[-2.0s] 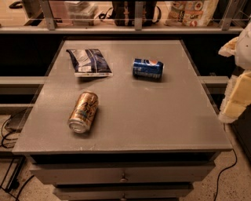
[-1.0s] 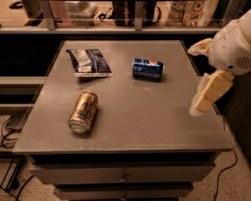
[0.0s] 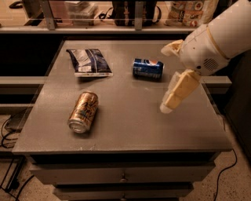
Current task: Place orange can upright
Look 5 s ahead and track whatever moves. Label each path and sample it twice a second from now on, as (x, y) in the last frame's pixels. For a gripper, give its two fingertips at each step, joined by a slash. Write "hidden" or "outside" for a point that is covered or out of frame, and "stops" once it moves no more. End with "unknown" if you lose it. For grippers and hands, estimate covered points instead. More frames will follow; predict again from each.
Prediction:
robot gripper: (164, 110)/(162, 51) (149, 109)/(157, 54) (135, 107)/(152, 57) (124, 105)/(148, 59) (118, 99)/(144, 59) (113, 94)/(139, 58) (109, 94)/(137, 58) (94, 96)/(125, 63) (83, 97)/(119, 68) (76, 97)/(119, 73) (74, 96)/(123, 80)

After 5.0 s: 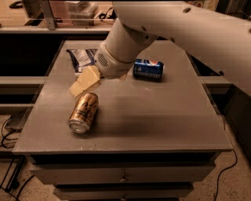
orange soda can: (84, 112) (84, 112) (84, 112) (93, 109) (93, 112) (91, 105) (95, 91) (92, 76) (88, 71) (85, 70) (78, 67)
robot gripper: (74, 96)/(123, 80) (68, 99)/(120, 86) (61, 105)/(116, 93) (72, 109)/(112, 98) (78, 111)/(100, 102) (74, 104)/(96, 94) (74, 91)/(93, 80) (71, 72)/(86, 62) (68, 67)/(81, 55) (66, 67)/(78, 54) (60, 67)/(70, 50)

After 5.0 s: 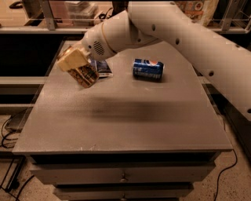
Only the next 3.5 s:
orange soda can: (78, 67) (72, 67) (69, 72) (69, 80) (71, 85) (74, 88) (75, 91) (78, 93)
robot gripper: (60, 67)/(70, 50) (54, 69)/(64, 47) (52, 75)/(62, 52) (53, 82)/(61, 61) (56, 86)/(64, 65) (59, 89)/(67, 68) (60, 91)/(70, 71) (65, 109)/(92, 68)

